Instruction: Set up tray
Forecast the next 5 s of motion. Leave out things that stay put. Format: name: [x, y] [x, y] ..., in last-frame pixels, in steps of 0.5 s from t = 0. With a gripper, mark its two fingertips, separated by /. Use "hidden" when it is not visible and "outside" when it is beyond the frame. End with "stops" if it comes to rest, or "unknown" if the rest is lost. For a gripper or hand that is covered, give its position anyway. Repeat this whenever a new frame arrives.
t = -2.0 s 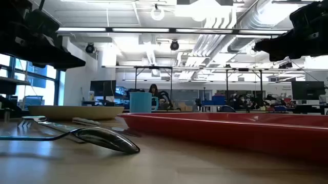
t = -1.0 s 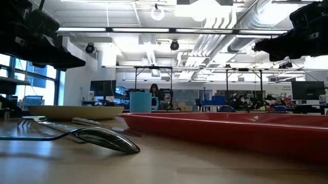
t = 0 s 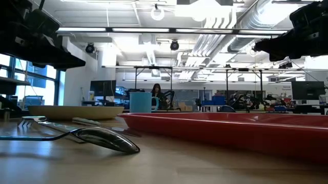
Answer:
beige plate: [76, 112] [76, 112] [76, 112] [76, 112] [76, 112] [76, 112] [76, 112] [76, 112] [76, 112] [76, 112] [72, 100]
robot's left gripper: [85, 66]/[78, 62] [85, 66]/[78, 62] [85, 66]/[78, 62] [88, 47]/[83, 38] outside outside [93, 27]/[99, 20] [70, 60]/[75, 54] [63, 86]/[65, 81] [57, 105]/[57, 103] [64, 109]/[64, 109]
robot's right gripper: [256, 47]/[256, 47] [256, 47]/[256, 47] [256, 47]/[256, 47] [256, 47]/[256, 47] [256, 47]/[256, 47] [257, 28]/[257, 28] outside [267, 22]/[267, 22] [266, 10]/[266, 10] [233, 9]/[233, 9] [218, 15]/[220, 26]

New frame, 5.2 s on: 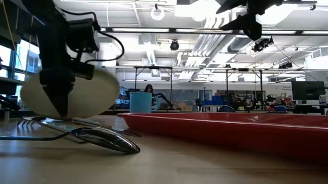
beige plate: [70, 94] [69, 107] [69, 112] [68, 111] [87, 98] [129, 82] [177, 69] [219, 82] [238, 83] [234, 106] [236, 113]
robot's left gripper: [65, 116]/[66, 117] [72, 117]/[72, 118] [77, 110]/[77, 110] [73, 118]/[73, 118] [96, 94]/[96, 94] [140, 49]/[140, 49] [191, 50]/[192, 50] [240, 74]/[241, 73] [269, 63]/[271, 61] [263, 84]/[283, 70] [219, 85]/[232, 79]
robot's right gripper: [216, 14]/[220, 29] [218, 15]/[221, 29] [219, 17]/[221, 26] [220, 17]/[221, 27] [220, 18]/[222, 27] [239, 23]/[241, 33] [275, 14]/[275, 26] [315, 15]/[314, 27] [315, 26]/[314, 37] [317, 23]/[319, 34] [319, 25]/[325, 39]

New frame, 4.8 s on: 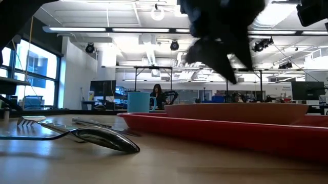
beige plate: [236, 113] [236, 113] [247, 114] [250, 114] [247, 114] stops
robot's left gripper: [233, 81]/[250, 68] [217, 88]/[224, 88] [237, 122]/[240, 121] [238, 124]/[241, 123] [232, 105]/[235, 104] [191, 44]/[193, 38] outside [40, 2]/outside outside outside outside
robot's right gripper: [327, 17]/outside [309, 41]/[313, 52] [307, 50]/[310, 60] [302, 51]/[305, 60] [305, 49]/[307, 59] [293, 40]/[297, 51] [275, 36]/[278, 48] [304, 27]/[299, 43] [326, 20]/[314, 38] [322, 18]/[310, 36] outside/[319, 32]

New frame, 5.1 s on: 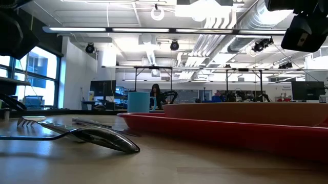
black bowl: [4, 34] [14, 28] [77, 36] [175, 42] [219, 59] [236, 78] [240, 78] [231, 87] [227, 89] [229, 89] [231, 89]
robot's left gripper: outside outside [116, 25]/[118, 24] [195, 32]/[196, 32] [234, 59]/[234, 58] [238, 89]/[238, 89] [229, 90]/[230, 89] [217, 94]/[218, 94] [225, 92]/[226, 90] [250, 81]/[253, 78] [263, 74]/[267, 71]
robot's right gripper: outside/[319, 32] outside/[322, 36] [316, 5]/[310, 23] [293, 32]/[292, 44] [297, 41]/[298, 52] [292, 44]/[294, 54] [291, 44]/[294, 54] [291, 44]/[294, 54] [291, 44]/[294, 54] [291, 45]/[293, 54] [289, 46]/[291, 55]

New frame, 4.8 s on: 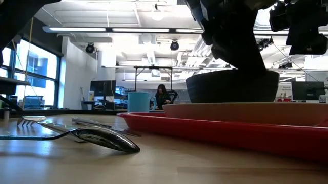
beige plate: [245, 113] [245, 113] [245, 113] [245, 113] [245, 113] [245, 113] [245, 113] [245, 113] [245, 113] [241, 113] [238, 113]
black bowl: [232, 89] [230, 89] [230, 89] [230, 89] [230, 89] [230, 89] [230, 89] [230, 89] [229, 89] [226, 89] [223, 89]
robot's left gripper: [260, 76]/[264, 72] [261, 54]/[265, 49] [264, 26]/[270, 20] [216, 28]/[219, 26] [186, 76]/[191, 73] [185, 97]/[190, 94] [189, 108]/[194, 106] [186, 115]/[192, 113] [184, 116]/[185, 116] [182, 113]/[193, 110] [180, 119]/[189, 118]
robot's right gripper: [289, 45]/[291, 55] [283, 43]/[285, 52] [280, 37]/[282, 48] [297, 36]/[299, 47] [293, 38]/[296, 49] [282, 40]/[286, 50] [282, 44]/[282, 53] [281, 45]/[281, 54] [279, 46]/[281, 54] [279, 46]/[280, 54] [281, 45]/[282, 54]

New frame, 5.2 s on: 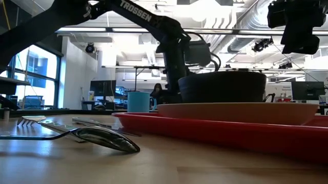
beige plate: [237, 113] [230, 113] [223, 113] [209, 112] [193, 112] [187, 112] [183, 112] stops
black bowl: [222, 89] [216, 89] [210, 89] [198, 89] [185, 89] [179, 89] [177, 89] stops
red tray: [232, 130] [227, 130] [222, 130] [214, 131] [206, 131] [202, 130] [199, 129] stops
metal knife: [105, 127] [101, 127] [96, 126] [85, 126] [73, 126] hidden hidden hidden hidden hidden hidden
robot's left gripper: [179, 122]/[187, 121] [171, 122]/[176, 122] [162, 122]/[166, 122] [147, 120]/[152, 121] [137, 118]/[143, 119] [127, 114]/[134, 117] [132, 104]/[139, 106] [165, 89]/[169, 90] [182, 94]/[182, 94] [182, 97]/[182, 95] [181, 105]/[180, 104]
robot's right gripper: [283, 45]/[284, 54] [282, 46]/[283, 54] [282, 46]/[283, 54] [272, 53]/[276, 60] [262, 62]/[267, 67] [250, 61]/[254, 67] [250, 63]/[253, 68] [261, 74]/[264, 79] [260, 67]/[265, 73] [258, 62]/[264, 68] [250, 55]/[256, 63]

